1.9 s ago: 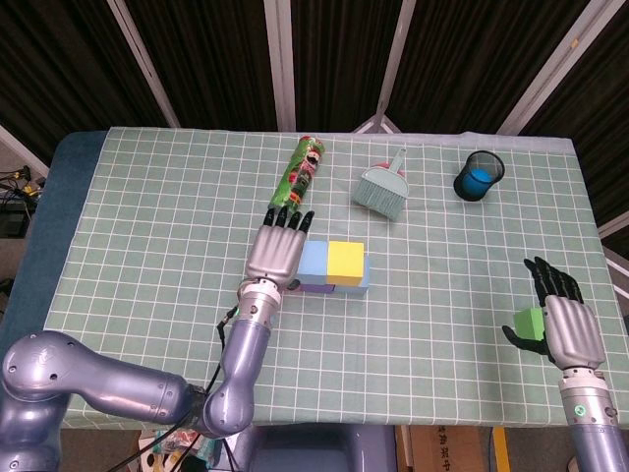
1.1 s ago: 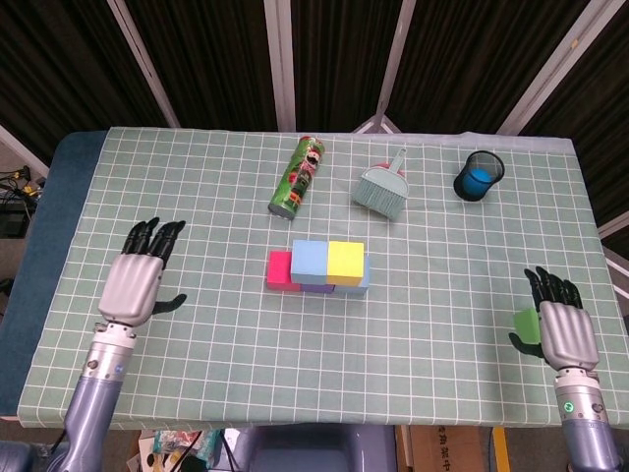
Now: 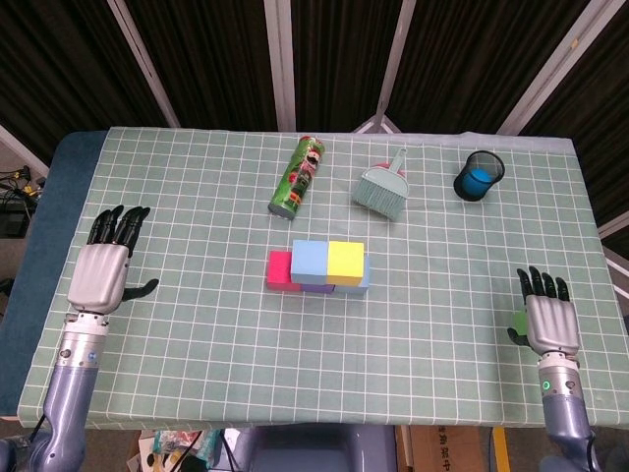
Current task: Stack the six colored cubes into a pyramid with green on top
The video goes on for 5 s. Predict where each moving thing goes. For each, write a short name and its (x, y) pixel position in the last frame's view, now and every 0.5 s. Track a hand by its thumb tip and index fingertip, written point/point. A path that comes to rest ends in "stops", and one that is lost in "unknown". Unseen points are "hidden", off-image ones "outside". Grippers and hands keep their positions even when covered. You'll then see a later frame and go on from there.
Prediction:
green cube: (535, 327) hidden (535, 327) (535, 327) (535, 327) (535, 327) (531, 327) (521, 310) (493, 271) (426, 241) (404, 242)
left robot hand: (158, 280)/(149, 207) (158, 280)/(146, 206) (160, 282)/(149, 206) (161, 284)/(149, 207) (163, 284)/(151, 207) (163, 285)/(151, 208) (164, 286)/(152, 209) (163, 287)/(152, 210) (162, 287)/(151, 210) (156, 285)/(145, 207) (144, 275)/(128, 196)
right robot hand: (509, 328)/(518, 269) (501, 334)/(508, 274) (528, 349)/(535, 286) (542, 350)/(544, 289) (547, 345)/(547, 285) (544, 349)/(543, 290) (539, 346)/(538, 288) (527, 328)/(530, 268) (499, 290)/(502, 225) (432, 261)/(427, 192) (402, 261)/(407, 192)

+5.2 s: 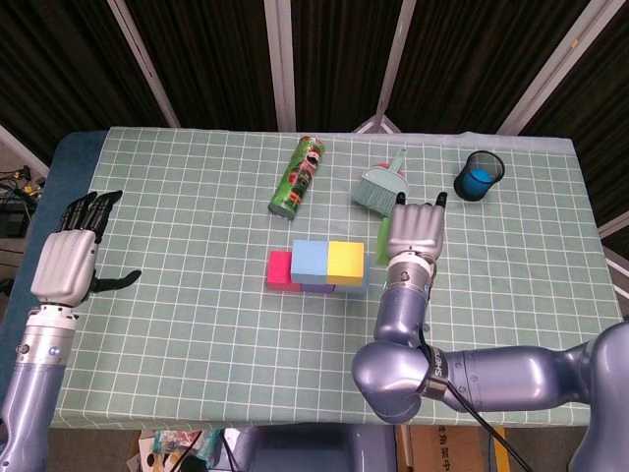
green cube: (397, 243) (372, 250) (346, 253) (336, 251) stops
right robot hand: (392, 262)/(401, 193) (370, 269)/(378, 200) (349, 270)/(351, 203) (340, 268)/(340, 201) (339, 266)/(339, 199) (338, 266)/(339, 199) (337, 266)/(337, 200) (337, 268)/(336, 201) stops

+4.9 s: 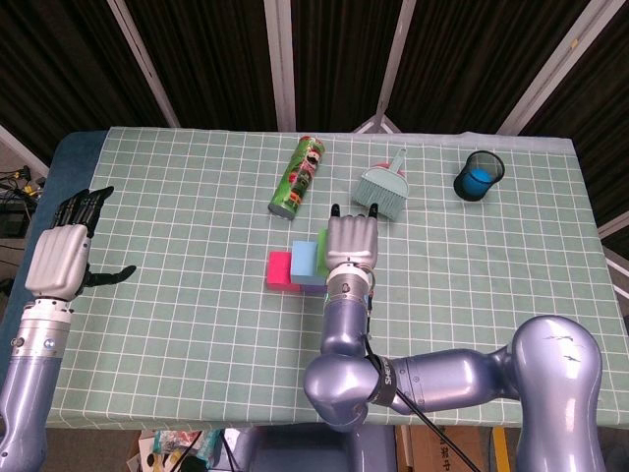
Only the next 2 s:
left robot hand: (136, 266)/(113, 187) (135, 266)/(113, 186) (136, 268)/(116, 188) (140, 274)/(123, 195) (120, 293)/(103, 218)
right robot hand: (337, 271)/(335, 205) (331, 274)/(331, 204) (359, 276)/(363, 206) (438, 279)/(448, 209) (506, 298)/(526, 230)

